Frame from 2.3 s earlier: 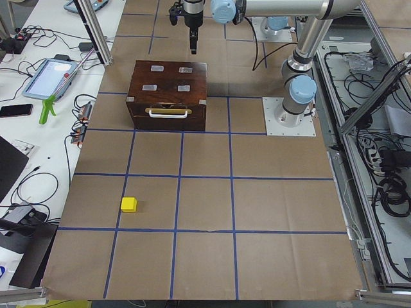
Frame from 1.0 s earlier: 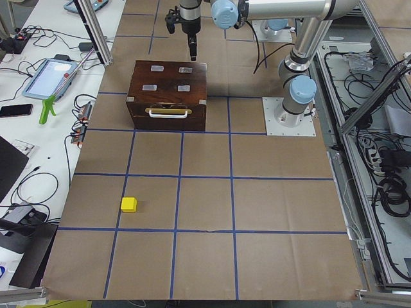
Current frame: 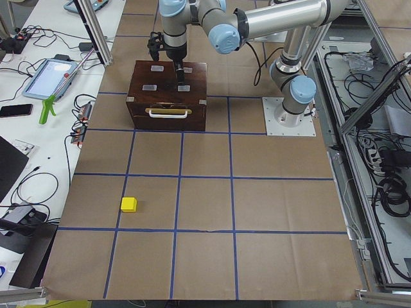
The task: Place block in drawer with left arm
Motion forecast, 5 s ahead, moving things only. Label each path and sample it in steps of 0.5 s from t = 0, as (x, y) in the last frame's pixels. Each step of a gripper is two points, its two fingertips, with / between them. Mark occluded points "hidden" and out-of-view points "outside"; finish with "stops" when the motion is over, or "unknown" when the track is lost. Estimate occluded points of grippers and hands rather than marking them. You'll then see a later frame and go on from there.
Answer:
wooden drawer with white handle: (168, 103) (168, 103) (168, 103) (168, 103) (168, 103) (168, 103) (168, 104) (167, 108) (167, 112) (167, 116) (167, 121)
robot's left gripper: (175, 94)/(173, 77) (169, 113)/(169, 94) (169, 122)/(170, 103) (168, 126)/(169, 107) (166, 131)/(167, 112) (165, 133)/(166, 115) (164, 135)/(166, 117) (163, 138)/(165, 120) (163, 145)/(165, 126) (163, 154)/(165, 135) (162, 160)/(164, 140)

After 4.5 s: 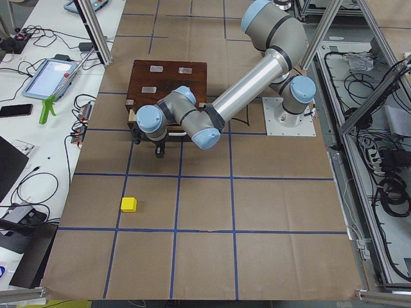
yellow block: (129, 205) (129, 205) (129, 205) (129, 205) (129, 205) (129, 205) (129, 205) (129, 205) (129, 205) (132, 198) (139, 180)
wooden drawer with white handle: (167, 116) (167, 121) (166, 124) stops
robot's left gripper: (163, 153)/(165, 134) (162, 159)/(164, 140) (163, 163)/(165, 144) (162, 170)/(165, 150) (153, 172)/(156, 151) (136, 186)/(141, 165) (125, 205)/(130, 184) (127, 213)/(131, 193) (129, 215)/(133, 196) (128, 211)/(131, 199) (132, 194)/(135, 181)

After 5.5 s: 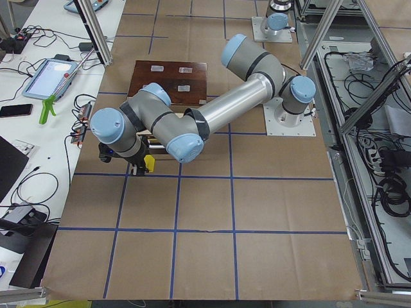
yellow block: (146, 163) (166, 140) (172, 127) (178, 114) (180, 115) (181, 119) (182, 123) stops
robot's left gripper: (149, 168)/(151, 154) (167, 150)/(168, 137) (177, 133)/(176, 122) (181, 119)/(181, 108) (182, 121)/(181, 111) (181, 125)/(181, 115) (179, 125)/(178, 110) (179, 118)/(179, 101) (185, 93)/(184, 77) (192, 69)/(191, 55) (198, 57)/(197, 43)

